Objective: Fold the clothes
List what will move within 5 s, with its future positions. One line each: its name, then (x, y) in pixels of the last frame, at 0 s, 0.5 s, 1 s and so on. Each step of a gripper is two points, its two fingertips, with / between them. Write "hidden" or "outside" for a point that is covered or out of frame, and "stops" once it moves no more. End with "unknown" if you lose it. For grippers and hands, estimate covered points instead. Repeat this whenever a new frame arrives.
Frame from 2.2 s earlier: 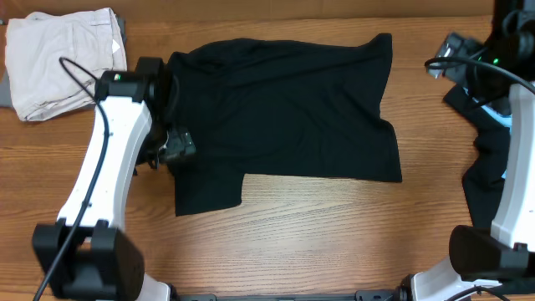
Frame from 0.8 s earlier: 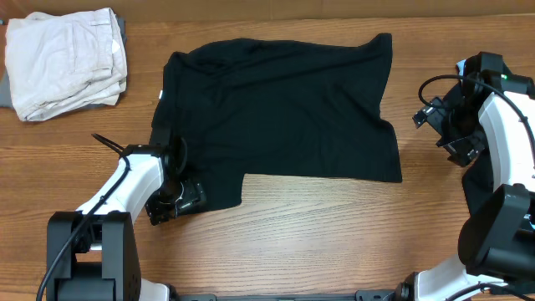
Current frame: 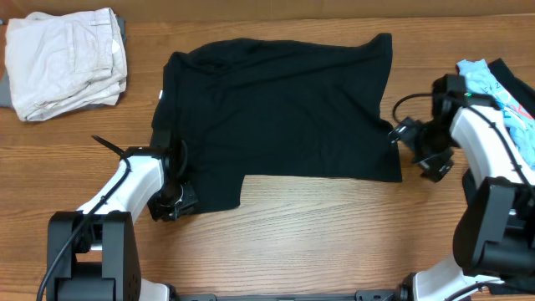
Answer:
black t-shirt: (276, 115) (276, 115) (276, 116) (281, 120) (285, 123) (286, 123) (286, 123) (287, 125) (290, 135) (292, 147) (295, 132)
robot's left gripper: (177, 216)/(185, 212) (178, 216)/(184, 213) (180, 220)/(181, 220) (175, 235)/(175, 235) (169, 232)/(183, 224) (167, 232)/(196, 218) (174, 225)/(195, 215) (188, 219)/(189, 219) (176, 232)/(176, 232) (175, 224)/(175, 224) (182, 163)/(182, 163)
robot's right gripper: (391, 149)/(421, 176) (382, 163)/(409, 187) (392, 177)/(397, 182) (410, 184)/(410, 184) (417, 180)/(417, 180) (418, 175)/(418, 175) (418, 173)/(418, 173) (418, 173)/(418, 173) (429, 188)/(429, 188) (436, 189)/(436, 189) (431, 157)/(431, 157)

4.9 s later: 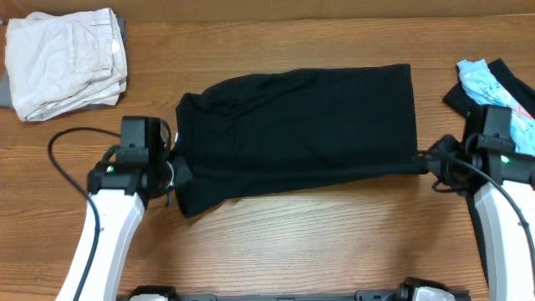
black t-shirt: (294, 132) (297, 130) (300, 128) (301, 128) (301, 128) (301, 128) (301, 128) (300, 127) (300, 127) (291, 129) (272, 140)
robot's left gripper: (180, 170)/(180, 170) (183, 135)/(183, 134) (183, 132)/(212, 122) (175, 128)/(199, 121) (223, 172)/(233, 170) (206, 173)/(217, 171) (193, 173)/(208, 169) (188, 167)/(192, 166) (189, 158)/(189, 158) (179, 164)/(179, 164) (150, 187)/(150, 187)
robot's right gripper: (434, 162)/(434, 162) (426, 141)/(426, 141) (416, 121)/(434, 137) (414, 100)/(448, 126) (385, 128)/(399, 138) (391, 148)/(391, 148) (395, 160)/(395, 160) (394, 164)/(395, 165) (397, 168)/(397, 168) (398, 172)/(398, 172) (398, 174)/(398, 174)

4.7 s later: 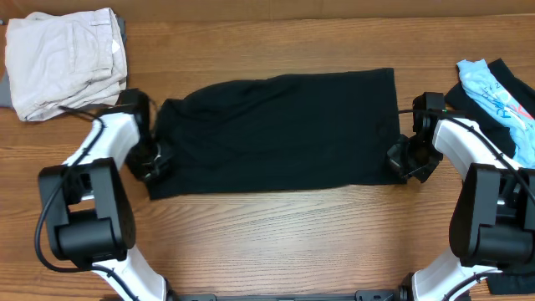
black t-shirt: (278, 135) (267, 143) stops
robot's left gripper: (160, 175)/(161, 175) (144, 189)/(144, 189) (148, 152)/(180, 131) (186, 121)/(216, 105) (180, 114)/(207, 98) (183, 117)/(206, 102) (184, 120)/(205, 103) (178, 118)/(197, 103) (181, 121)/(196, 109) (186, 102)/(186, 102) (160, 130)/(183, 117)
robot's right gripper: (398, 173)/(398, 173) (401, 174)/(401, 174) (381, 107)/(411, 130) (336, 114)/(369, 131) (334, 120)/(370, 134) (335, 119)/(370, 132) stops

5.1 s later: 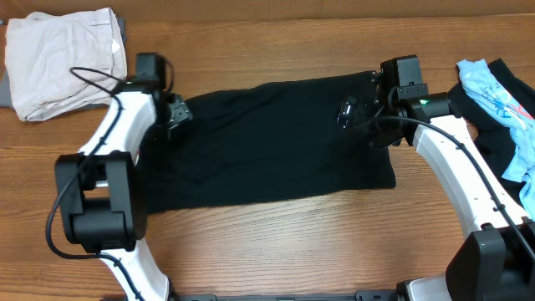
robot's left gripper: (156, 132)/(179, 119) (164, 125)/(182, 117) (165, 119)/(185, 111) (138, 131)/(159, 120) (154, 101)/(173, 93) (172, 125)/(188, 118) (175, 116)/(182, 113) (176, 125)/(183, 122) (177, 127)/(184, 124) (179, 124)/(179, 124) (173, 105)/(173, 105)

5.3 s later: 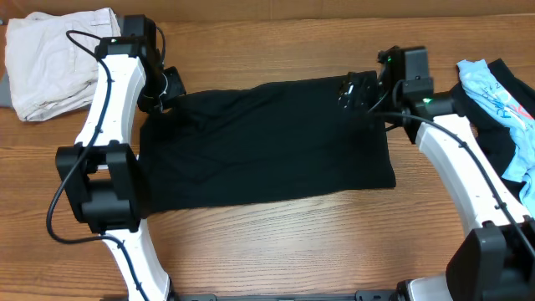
robot's left gripper: (174, 102)/(174, 102) (164, 84)/(164, 83) (161, 96)/(161, 96) (158, 98)/(159, 98) stops
robot's right gripper: (341, 89)/(375, 101) (356, 58)/(393, 65) (353, 69)/(389, 73) (348, 70)/(383, 74) (351, 71)/(384, 78) (349, 73)/(375, 80) (358, 74)/(366, 76) (354, 71)/(375, 77) (356, 69)/(375, 73) (355, 73)/(372, 77) (364, 76)/(364, 76)

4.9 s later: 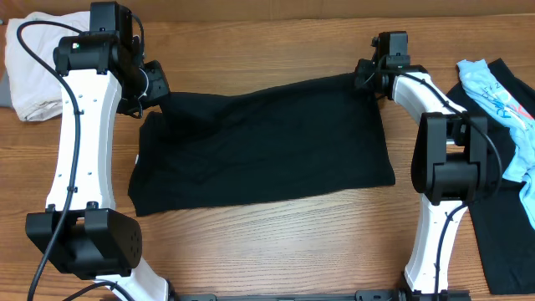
black t-shirt: (266, 144) (267, 144) (271, 149) (265, 155) (263, 159) (263, 161) stops
robot's left gripper: (156, 100)/(156, 100) (158, 108)/(158, 108) (161, 134)/(161, 134) (161, 149)/(161, 149) (157, 171)/(157, 171) (147, 176)/(147, 176) (150, 192)/(151, 192) (144, 206)/(165, 197) (138, 156)/(161, 146) (201, 163)/(205, 162) (183, 163)/(185, 162)
robot's right gripper: (363, 76)/(364, 76) (378, 73)/(378, 73) (387, 73)/(387, 74) (394, 107)/(394, 108) (404, 110)/(404, 111) (383, 142)/(383, 142) (390, 161)/(390, 161) (384, 160)/(395, 163) (376, 137)/(412, 146) (362, 150)/(363, 150) (355, 159)/(360, 161)

